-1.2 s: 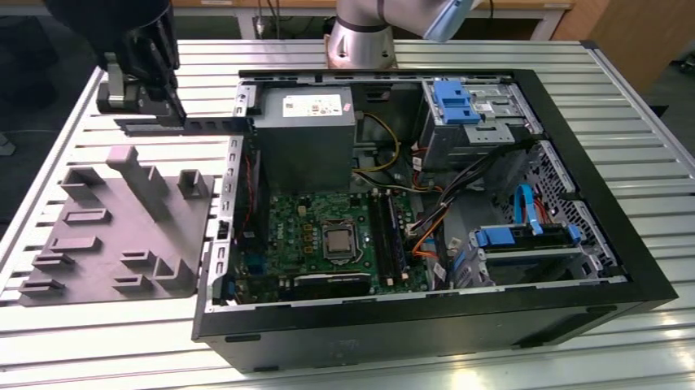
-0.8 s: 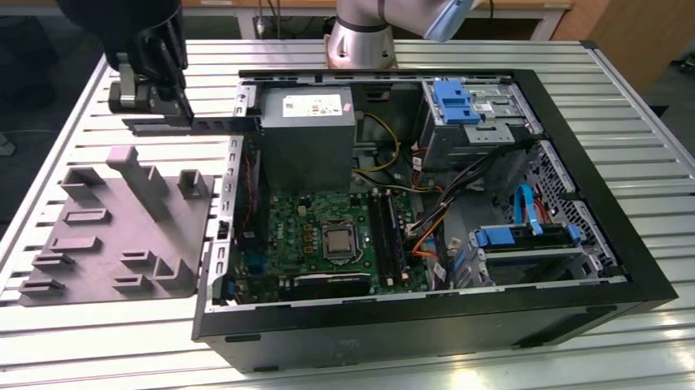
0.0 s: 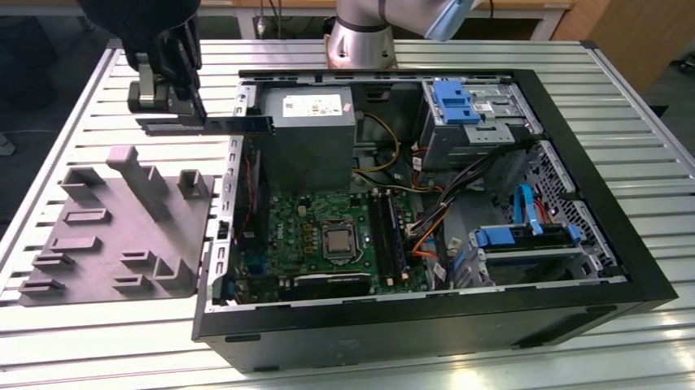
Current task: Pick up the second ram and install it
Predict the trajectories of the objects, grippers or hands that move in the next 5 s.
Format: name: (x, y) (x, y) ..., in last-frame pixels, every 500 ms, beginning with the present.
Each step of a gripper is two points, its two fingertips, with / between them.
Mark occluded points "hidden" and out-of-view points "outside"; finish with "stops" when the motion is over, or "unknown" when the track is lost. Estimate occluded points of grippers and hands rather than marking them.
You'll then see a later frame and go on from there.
dark RAM stick: (206, 126) (216, 126) (225, 126) (231, 127) (234, 128) (239, 128) (246, 128) (252, 128) (258, 129) (264, 129) (269, 130)
gripper: (195, 125)/(195, 127) (205, 125)/(204, 127) (215, 126)/(215, 127) (219, 127)/(219, 128) (222, 127)/(222, 129) (228, 127)/(228, 128) (236, 127)/(236, 129) (242, 128)/(242, 130) (248, 129)/(248, 131) (253, 129)/(253, 131) (260, 129)/(260, 131)

